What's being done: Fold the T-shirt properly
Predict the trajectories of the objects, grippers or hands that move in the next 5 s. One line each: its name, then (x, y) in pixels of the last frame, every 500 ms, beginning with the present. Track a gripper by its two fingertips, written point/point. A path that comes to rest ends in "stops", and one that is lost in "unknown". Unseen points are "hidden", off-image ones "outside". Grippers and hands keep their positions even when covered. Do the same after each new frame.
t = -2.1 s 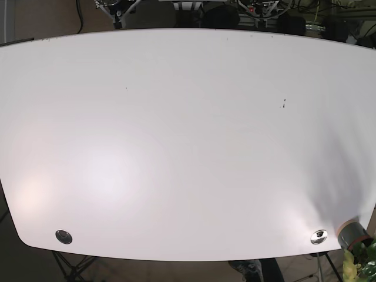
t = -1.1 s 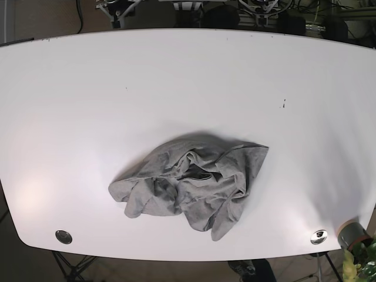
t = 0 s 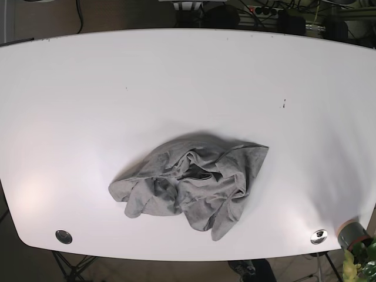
grey T-shirt: (194, 180) (194, 180) (194, 180) (194, 180) (194, 180) (194, 180) (194, 180) (194, 181) (193, 174) (188, 152) (185, 136)
robot's left gripper: outside outside (291, 10)/(269, 8) (301, 56)/(278, 56) (304, 84)/(281, 85) (315, 106)/(285, 110) (318, 117)/(289, 121) (321, 124)/(292, 127) (323, 138)/(293, 142) (311, 144)/(281, 147) (295, 134)/(267, 134)
robot's right gripper: outside outside (116, 10)/(110, 12) (117, 56)/(111, 58) (122, 94)/(107, 99) (133, 155)/(119, 160) (166, 178)/(149, 186) (176, 174)/(157, 183) (167, 154)/(162, 156) (166, 112)/(162, 113) (170, 96)/(165, 99)

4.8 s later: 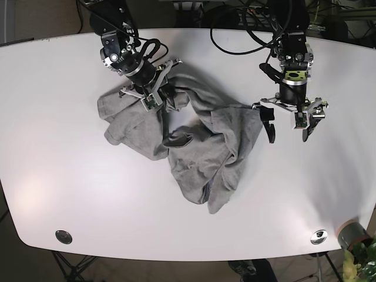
grey T-shirt: (185, 136) (184, 136) (183, 135) (182, 134) (182, 134) (182, 134) (180, 151) (167, 179) (162, 194) (162, 199) (163, 199)
robot's left gripper: (304, 140)/(275, 141) (300, 130)/(273, 129) (298, 119)/(270, 117) (298, 119)/(271, 117) (298, 119)/(270, 117) (298, 119)/(270, 117) (288, 123)/(260, 119) (268, 135)/(240, 130) (246, 149)/(217, 142) (214, 140)/(188, 129) (181, 135)/(159, 119)
robot's right gripper: (168, 97)/(165, 98) (181, 111)/(154, 124) (184, 158)/(156, 171) (185, 170)/(159, 179) (195, 164)/(170, 171) (190, 164)/(188, 165) (186, 208)/(184, 209) outside outside outside outside

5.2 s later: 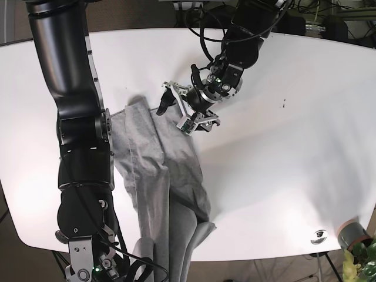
grey T-shirt: (163, 199) (163, 199) (163, 199) (163, 199) (176, 196) (196, 209) (214, 235) (214, 247) (214, 209) (212, 177) (214, 154)
robot's left gripper: (183, 132)/(162, 117) (187, 119)/(167, 103) (184, 121)/(165, 106) (175, 119)/(171, 117) (221, 136)/(220, 135) (289, 172)/(288, 172) (357, 231)/(356, 231) outside outside outside outside
robot's right gripper: outside outside outside outside outside outside outside outside (64, 261)/(61, 261) (61, 191)/(58, 191) (75, 131)/(72, 131)

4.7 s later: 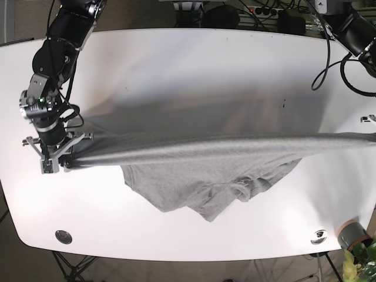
grey T-shirt: (213, 166) (215, 146) (218, 126) (219, 122) (219, 122) (219, 122) (219, 122) (220, 122) (213, 140) (204, 163) (188, 216)
robot's left gripper: outside outside outside outside outside outside outside outside outside (367, 187)/(366, 187) (365, 258)/(364, 258)
robot's right gripper: (67, 165)/(64, 165) (81, 113)/(79, 113) (94, 91)/(76, 91) (112, 121)/(85, 123) (146, 162)/(120, 167) (158, 180)/(135, 183) (164, 176)/(142, 180) (172, 171)/(164, 173) (153, 175)/(151, 176) (124, 221)/(122, 222) outside

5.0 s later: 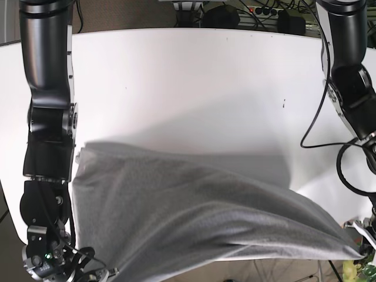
grey T-shirt: (188, 216) (211, 253) (210, 225) (207, 192) (204, 159) (203, 142) (204, 127) (205, 122) stops
robot's left gripper: (365, 258)/(364, 258) outside outside (367, 177)/(366, 177) (360, 129)/(359, 128) (359, 97)/(358, 97) (359, 72)/(358, 72) (366, 71)/(347, 69) (372, 95)/(349, 93) (365, 127)/(341, 123) (366, 132)/(342, 129)
robot's right gripper: outside outside outside (79, 196)/(76, 196) (89, 135)/(87, 136) (97, 101)/(95, 101) (100, 79)/(98, 80) (109, 77)/(93, 79) (109, 98)/(84, 100) (99, 136)/(75, 137) (90, 160)/(69, 159)

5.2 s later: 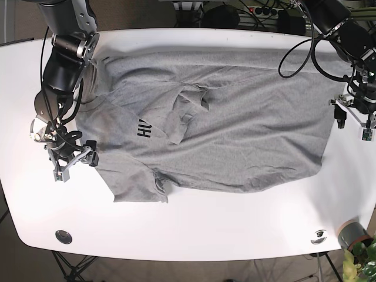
robot's left gripper: (366, 132)/(342, 128) (368, 136)/(344, 133) (374, 149)/(353, 149) (364, 161)/(343, 161) (361, 162)/(341, 163) (347, 174)/(328, 177) (331, 173)/(312, 173) (326, 163)/(306, 164) (323, 166)/(304, 168) (307, 168)/(306, 168) (315, 171)/(314, 170)
robot's right gripper: (94, 164)/(74, 161) (108, 156)/(89, 154) (108, 150)/(92, 148) (107, 140)/(88, 139) (105, 136)/(91, 135) (100, 136)/(98, 136) (101, 138)/(100, 138) (101, 138)/(100, 138) (106, 138)/(104, 137) (107, 138)/(105, 138) (102, 140)/(101, 140)

